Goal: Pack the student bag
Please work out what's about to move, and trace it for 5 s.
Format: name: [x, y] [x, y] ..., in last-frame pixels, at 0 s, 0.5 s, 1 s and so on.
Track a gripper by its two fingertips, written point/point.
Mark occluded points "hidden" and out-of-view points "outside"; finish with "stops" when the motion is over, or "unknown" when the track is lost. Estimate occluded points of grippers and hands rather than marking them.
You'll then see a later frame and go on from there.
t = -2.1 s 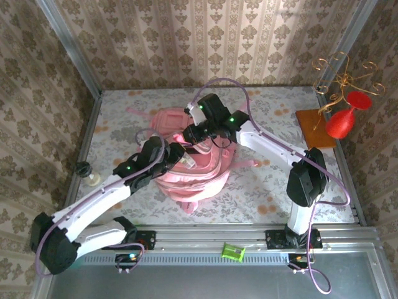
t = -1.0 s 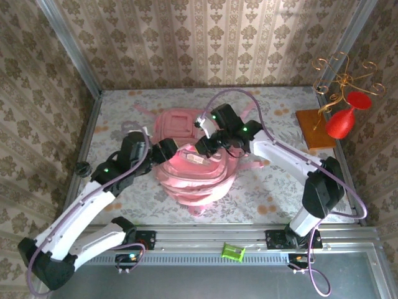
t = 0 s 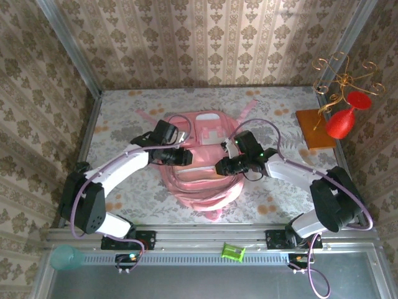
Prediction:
pink backpack: [200, 159] [197, 157] [195, 155] [196, 151] [198, 151] stops
robot's left gripper: [185, 160]/[191, 160] [202, 166]/[211, 168] [178, 155]/[191, 155] [188, 158]/[195, 158] [191, 158]/[200, 159] [196, 159]/[200, 160] stops
robot's right gripper: [216, 171]/[217, 171] [225, 145]/[227, 144] [210, 172]/[216, 171] [216, 164]/[221, 163] [214, 169]/[220, 167] [204, 178]/[210, 177] [203, 177]/[211, 177] [203, 174]/[209, 176] [207, 174]/[210, 175] [208, 174]/[210, 175] [210, 175]/[211, 175]

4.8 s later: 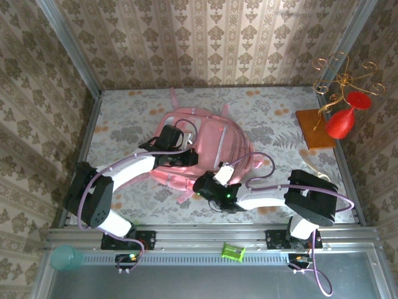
pink backpack: [200, 151] [200, 151] [199, 151] [198, 150] [197, 152] [196, 152] [194, 153] [192, 152] [188, 150] stops
robot's left gripper: [198, 160]/[198, 160] [196, 159]/[197, 159] [196, 159]/[196, 160] [190, 157]/[193, 158] [197, 157]/[205, 168] [217, 167]/[217, 177] [216, 170]/[216, 172] [210, 170]/[210, 171] [195, 170]/[196, 172] stops
robot's right gripper: [209, 174]/[209, 174] [216, 177]/[217, 177] [229, 173]/[229, 173] [227, 173]/[227, 173] [222, 175]/[222, 175] [220, 177]/[220, 177] [223, 176]/[224, 176] [228, 169]/[228, 169] [232, 162]/[232, 162] [221, 166]/[230, 159] [217, 162]/[224, 154]

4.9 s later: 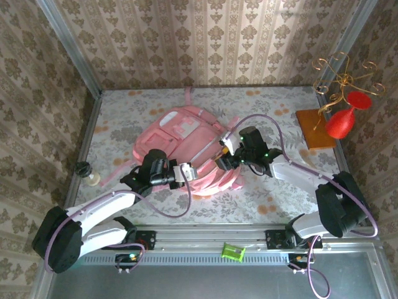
robot's left gripper: [194, 170]/[194, 171] [194, 170]/[194, 172] [194, 170]/[194, 172] [194, 170]/[194, 171] [193, 170]/[194, 171] [193, 169]/[193, 170] [191, 166]/[192, 170] [200, 155]/[205, 172] [206, 165]/[207, 166] [198, 167]/[199, 169] [195, 169]/[195, 171]
robot's right gripper: [216, 160]/[224, 152] [215, 162]/[220, 157] [216, 163]/[217, 162] [214, 163]/[216, 160] [212, 164]/[213, 162] [220, 161]/[220, 161] [225, 157]/[225, 157] [214, 167]/[215, 167] [217, 171]/[217, 171] [224, 167]/[225, 167] [223, 158]/[224, 158]

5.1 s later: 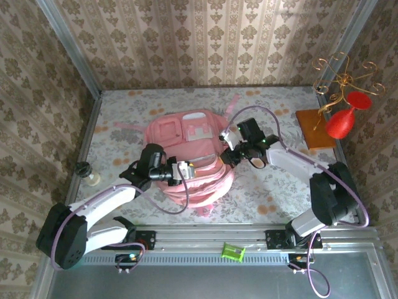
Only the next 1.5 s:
robot's left gripper: [195, 169]/[195, 171] [193, 168]/[193, 170] [176, 138]/[189, 154] [117, 146]/[140, 147]
robot's right gripper: [222, 158]/[222, 158] [218, 154]/[221, 151] [252, 144]/[275, 139] [268, 141]/[290, 141]

